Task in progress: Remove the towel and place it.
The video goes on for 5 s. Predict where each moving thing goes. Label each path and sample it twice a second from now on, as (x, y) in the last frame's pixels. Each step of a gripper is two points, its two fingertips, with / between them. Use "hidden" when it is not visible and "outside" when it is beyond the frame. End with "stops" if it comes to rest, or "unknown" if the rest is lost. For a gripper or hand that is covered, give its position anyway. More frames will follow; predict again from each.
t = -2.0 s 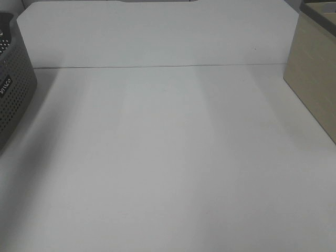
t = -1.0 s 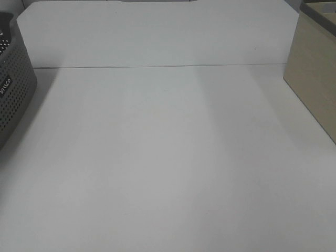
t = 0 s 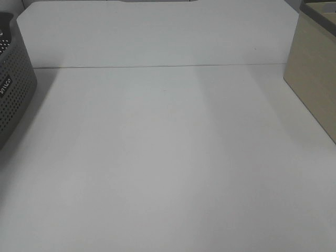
blue towel: hidden hidden hidden hidden hidden (35, 37) (48, 39) (59, 40) (60, 40) (60, 41) (71, 42)
right gripper: outside outside outside outside outside (329, 58)/(292, 79) (259, 32)/(240, 50) (175, 39)/(154, 65) (136, 46)/(116, 70) (109, 51)/(89, 71) (124, 55)/(118, 68)

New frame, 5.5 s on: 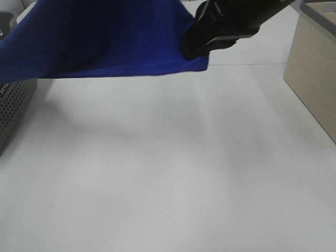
blue towel: (105, 38) (165, 44) (186, 50) (165, 54) (148, 41) (138, 35) (138, 36) (142, 40) (147, 44) (160, 34) (164, 40)
right gripper: (182, 49)/(187, 57) (240, 12)/(246, 16) outside outside outside outside outside outside outside outside outside

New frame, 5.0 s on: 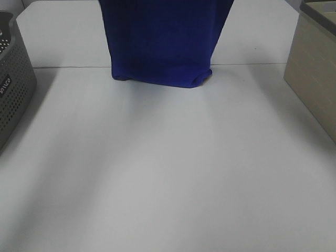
blue towel: (164, 40) (169, 43) (164, 66) (163, 109) (167, 141) (169, 166) (172, 176) stops
left gripper: outside outside (75, 42)/(70, 44) (52, 114)/(45, 117) (51, 194)/(43, 197) (53, 245)/(45, 248) (63, 251)/(54, 251) (69, 251)/(61, 251) (76, 251)/(67, 251) (75, 251)/(65, 251) (79, 251)/(55, 251)
right gripper: outside (235, 13)/(239, 14) (255, 46)/(260, 48) (267, 114)/(274, 118) (280, 180)/(287, 184) (294, 227)/(303, 230) (295, 250)/(304, 251) (294, 251)/(303, 251) (293, 251)/(302, 251) (292, 251)/(301, 251) (294, 251)/(304, 251)

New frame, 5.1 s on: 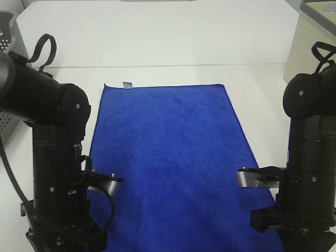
left gripper: (80, 251)/(54, 251) (80, 251)/(52, 251) (80, 249)/(51, 249) (78, 230)/(53, 225) (73, 196)/(52, 188) (57, 90)/(35, 90) (76, 75)/(49, 77) (98, 80)/(73, 84) (106, 86)/(82, 91) (110, 90)/(87, 95) (112, 92)/(89, 97)
right gripper: (294, 251)/(304, 251) (280, 251)/(308, 251) (267, 245)/(310, 244) (262, 192)/(299, 188) (258, 133)/(290, 127) (256, 52)/(286, 54) (236, 59)/(261, 62) (227, 69)/(248, 74) (223, 86)/(243, 91) (219, 90)/(238, 95) (215, 87)/(233, 93)

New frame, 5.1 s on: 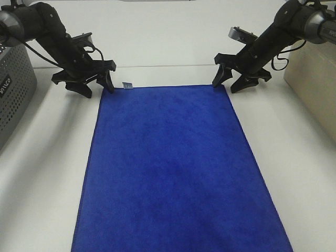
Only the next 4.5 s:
blue towel: (173, 177) (173, 177) (173, 177) (173, 177) (175, 176) (182, 167) (187, 162) stops
left gripper: (112, 92)/(89, 98) (118, 93)/(96, 97) (132, 91)/(113, 96) (129, 95)/(124, 97) (128, 91)/(125, 93) (133, 72)/(130, 75) (143, 56)/(139, 59) (147, 53)/(144, 55) (150, 59)/(147, 61) (147, 56)/(145, 59)
right gripper: (214, 87)/(233, 92) (208, 87)/(226, 92) (194, 88)/(211, 90) (200, 92)/(204, 93) (208, 84)/(210, 86) (210, 64)/(212, 67) (208, 48)/(210, 51) (208, 54)/(210, 58) (208, 59)/(209, 62) (208, 59)/(210, 62)

